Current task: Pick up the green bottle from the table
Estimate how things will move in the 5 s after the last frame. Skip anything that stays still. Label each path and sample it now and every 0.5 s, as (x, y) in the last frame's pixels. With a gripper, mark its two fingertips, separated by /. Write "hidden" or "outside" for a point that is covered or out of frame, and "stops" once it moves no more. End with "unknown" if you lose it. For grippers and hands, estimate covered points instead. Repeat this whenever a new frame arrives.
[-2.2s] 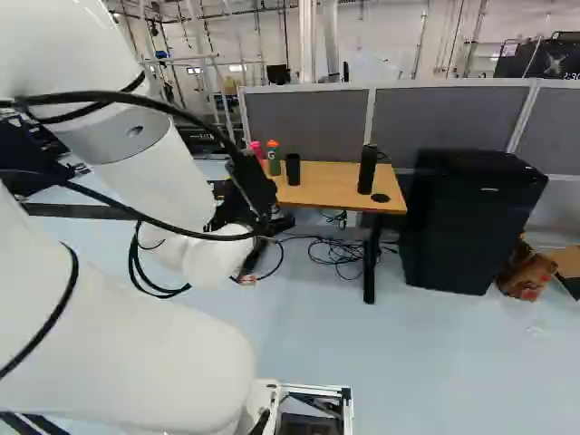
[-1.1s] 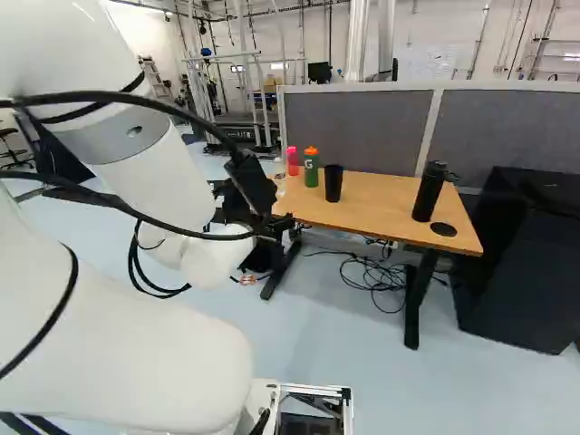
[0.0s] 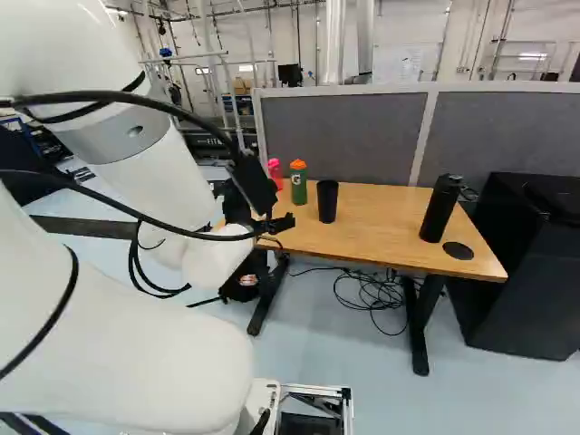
black robot gripper: (246, 217)/(293, 221) (247, 215)/(293, 220) (250, 210)/(294, 214) (255, 201)/(297, 204) (262, 186)/(302, 190) (269, 177)/(307, 180) (273, 176)/(310, 178) (277, 174)/(313, 177) (281, 175)/(316, 179) (284, 177)/(313, 180) (287, 178)/(308, 180)

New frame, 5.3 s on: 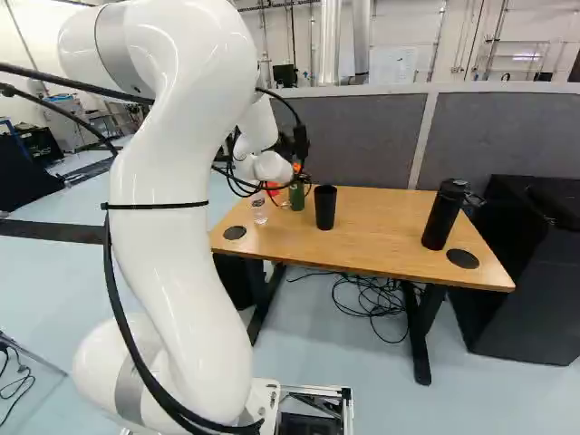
green bottle with orange cap: (296, 187) (295, 183) (295, 179) (291, 179) (286, 184) (280, 191) (275, 197) (274, 201) (273, 206) (271, 215) (269, 221)
black robot gripper: (288, 179)/(305, 180) (287, 175)/(304, 177) (285, 169)/(304, 171) (282, 169)/(301, 171) (276, 174)/(297, 176) (269, 180)/(292, 182) (263, 186)/(288, 188) (262, 191)/(287, 193) (261, 197)/(285, 198) (259, 208)/(283, 211) (257, 215)/(282, 218)

